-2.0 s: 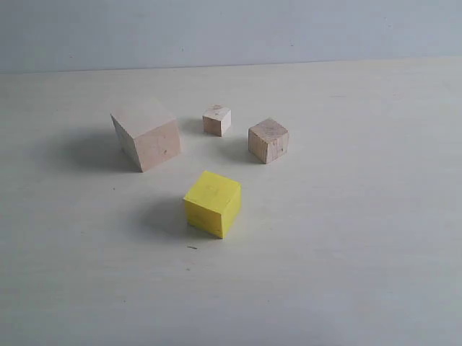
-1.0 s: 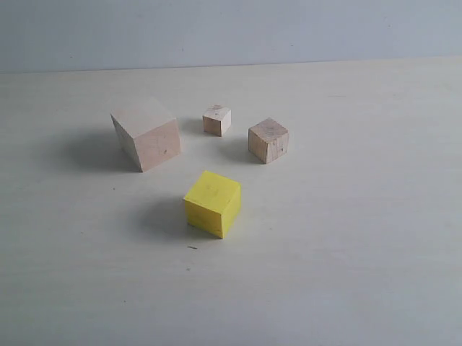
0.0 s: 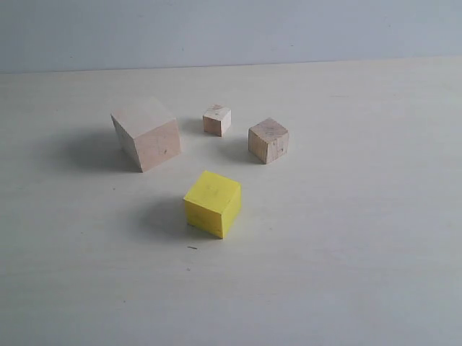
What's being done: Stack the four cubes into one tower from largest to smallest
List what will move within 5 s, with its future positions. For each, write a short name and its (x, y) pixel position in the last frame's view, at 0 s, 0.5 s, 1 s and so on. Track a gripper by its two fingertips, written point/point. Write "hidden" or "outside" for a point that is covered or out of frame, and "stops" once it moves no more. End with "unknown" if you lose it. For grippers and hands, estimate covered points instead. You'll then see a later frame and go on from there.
large wooden cube: (146, 134) (146, 134) (146, 134) (146, 134) (146, 134) (146, 134) (146, 134) (147, 136) (150, 139) (159, 155) (161, 162)
robot's left gripper: outside outside (15, 86)/(16, 86) (15, 71)/(16, 71) (56, 26)/(57, 26) (115, 39)/(115, 39) (97, 54)/(98, 54) (121, 82)/(121, 82) (140, 105)/(140, 105) (172, 125)/(172, 125) (168, 120)/(169, 120)
robot's right gripper: outside outside (395, 122)/(396, 122) (394, 123)/(395, 123) (394, 122)/(394, 122) (395, 138)/(396, 138) (397, 151)/(398, 151) stops

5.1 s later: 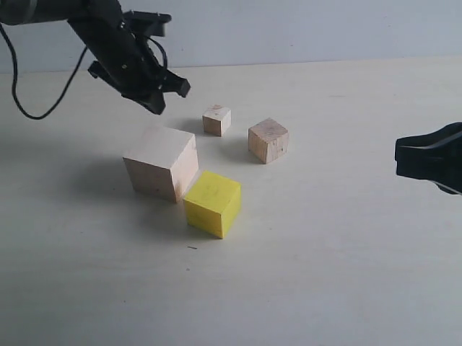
large wooden cube: (161, 163) (161, 163) (170, 165) (184, 167) (186, 168) (188, 167) (189, 167) stops
yellow cube: (212, 204) (212, 204) (216, 205) (222, 206) (224, 207) stops
robot's left gripper: (156, 107)/(156, 108) (125, 144)/(125, 144) (146, 171)/(147, 171) (153, 174)/(154, 174) (157, 176)/(158, 176) (159, 172)/(159, 172) (160, 165)/(161, 165) (162, 161)/(162, 161) (114, 121)/(115, 121) (37, 71)/(37, 71) outside
robot's right gripper: (398, 152)/(398, 152) (398, 152)/(398, 152) (398, 152)/(398, 152) (398, 156)/(399, 156) (399, 158)/(399, 158) (398, 167)/(398, 167) (368, 171)/(370, 170) (353, 161)/(361, 158) (351, 156)/(359, 153) (307, 149)/(319, 141) (280, 189)/(314, 157)

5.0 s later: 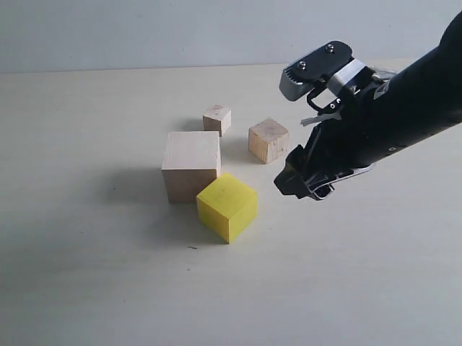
yellow cube: (227, 208) (227, 208) (227, 208) (227, 208) (227, 208) (227, 208) (230, 207) (244, 207) (258, 206) (268, 149) (215, 112)
robot's right gripper: (280, 189)/(314, 157) (237, 178)/(268, 144) (222, 199)/(253, 164) (206, 200)/(236, 167) (207, 209)/(237, 177) (207, 209)/(237, 177) (209, 216)/(239, 185) (211, 224)/(241, 194) (229, 222)/(257, 197) (250, 156)/(283, 129) (191, 111)/(230, 91)

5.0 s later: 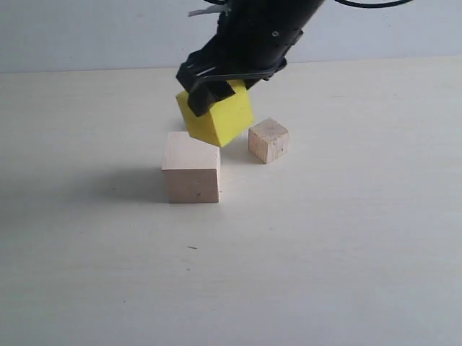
yellow cube: (215, 112) (183, 130) (188, 102) (182, 107) (185, 116) (187, 121) (187, 123) (186, 125) (187, 126) (191, 130) (196, 135)
robot's right gripper: (191, 111)/(230, 91) (175, 143)/(188, 104) (185, 118)/(193, 80) (180, 117)/(182, 81) (182, 130)/(183, 96) (188, 133)/(190, 100) (187, 130)/(188, 96) (187, 136)/(188, 103) stops

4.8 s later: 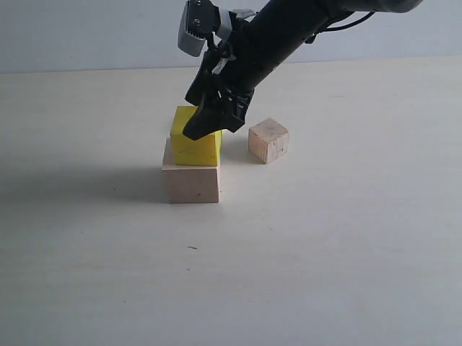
robot's left gripper: outside outside outside (7, 144)/(8, 144) (10, 138)/(11, 138) (14, 138)/(14, 138) (14, 138)/(15, 138) (15, 138)/(16, 138) (17, 138)/(18, 138) (18, 140)/(18, 140) (26, 140)/(26, 140)
robot's right gripper: (187, 137)/(188, 104) (193, 90)/(199, 58) (250, 106)/(250, 106) (236, 136)/(237, 135) (224, 139)/(225, 139) (218, 134)/(219, 134) (217, 128)/(217, 128) (213, 126)/(213, 126) (236, 118)/(237, 118) (287, 73)/(288, 73) (270, 116)/(287, 108)

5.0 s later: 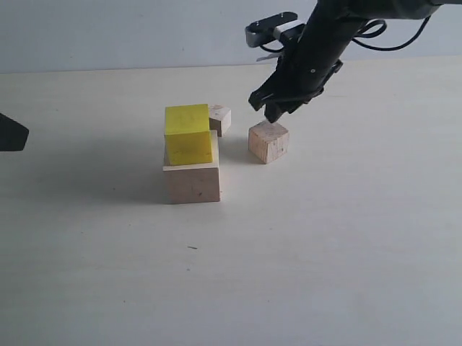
medium wooden cube: (269, 141) (269, 141) (269, 141) (282, 126) (253, 65) (215, 53) (197, 60) (190, 63) (206, 71) (197, 78) (187, 83)
robot's left gripper: (26, 140)/(27, 140) (28, 146)/(28, 146) (28, 146)/(28, 146) (28, 146)/(28, 146) (26, 153)/(27, 153) (26, 155)/(27, 155) (25, 162)/(25, 162) (25, 162)/(25, 162) (30, 129)/(30, 129) (32, 114)/(32, 114) (34, 111)/(35, 111)
robot's right gripper: (267, 120)/(286, 110) (253, 129)/(282, 112) (255, 146)/(282, 130) (268, 137)/(290, 122) (246, 73)/(259, 48) (208, 72)/(213, 40) (195, 82)/(196, 44) (181, 75)/(201, 49) (181, 82)/(215, 71) (168, 78)/(213, 75) (157, 86)/(201, 82)

